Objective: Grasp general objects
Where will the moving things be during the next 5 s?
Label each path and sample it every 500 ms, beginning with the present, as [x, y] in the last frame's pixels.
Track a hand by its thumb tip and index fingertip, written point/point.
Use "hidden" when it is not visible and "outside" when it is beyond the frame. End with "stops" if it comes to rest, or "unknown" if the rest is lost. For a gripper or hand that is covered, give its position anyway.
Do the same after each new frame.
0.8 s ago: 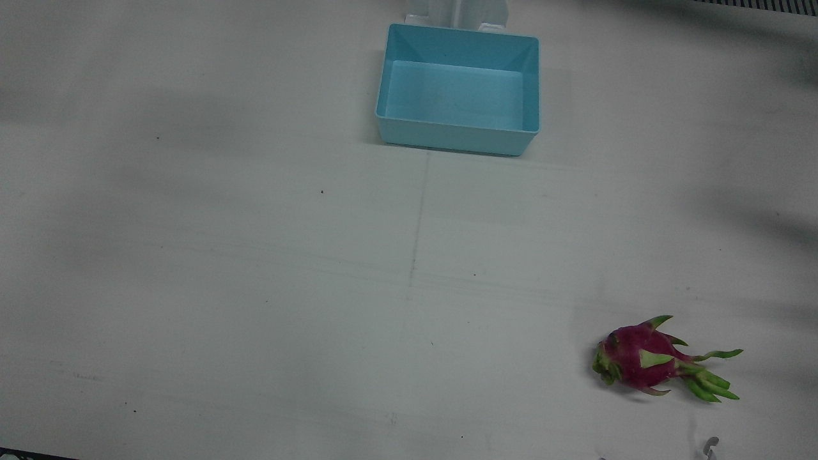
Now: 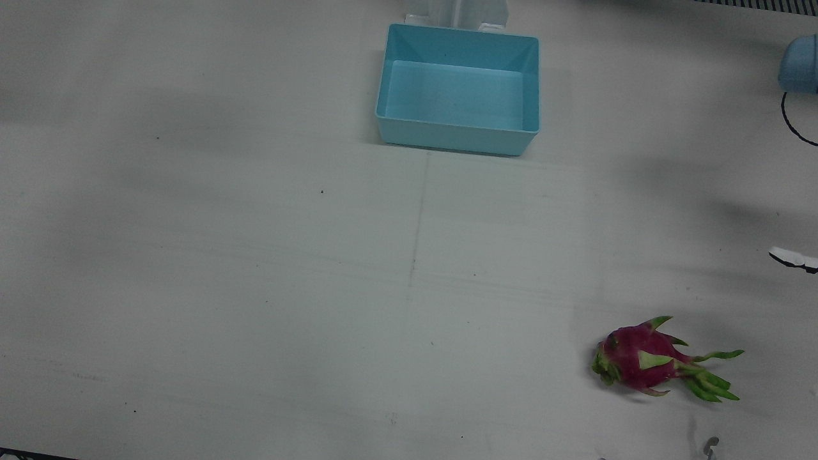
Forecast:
pink dragon fruit: [652, 359] [652, 359] [652, 359] [652, 359] [652, 359] [652, 361] [651, 360] [649, 357] [647, 354] [592, 256] [569, 190]
white robot hand: [771, 252]/[817, 362] [650, 276]/[672, 385] [622, 289]/[638, 395] [617, 299]/[631, 402] [614, 309]/[627, 410] [618, 319]/[632, 419] [619, 322]/[636, 416] [617, 321]/[640, 404] [615, 319]/[644, 392] [584, 218]/[571, 290] [571, 153]/[544, 223]

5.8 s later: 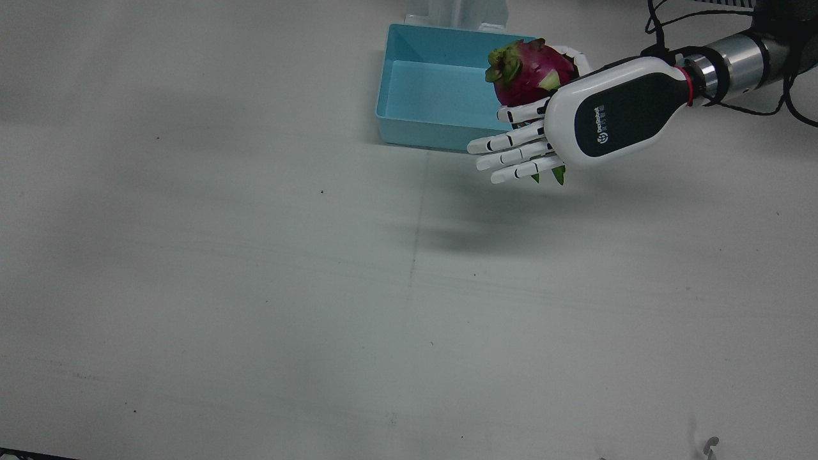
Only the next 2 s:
pink dragon fruit: [532, 84] [488, 56] [443, 27] [437, 21] [441, 20]
white robot hand: [550, 49]/[500, 116] [511, 26]/[453, 82] [472, 4]/[407, 48] [469, 0]/[399, 37] [474, 0]/[402, 33]

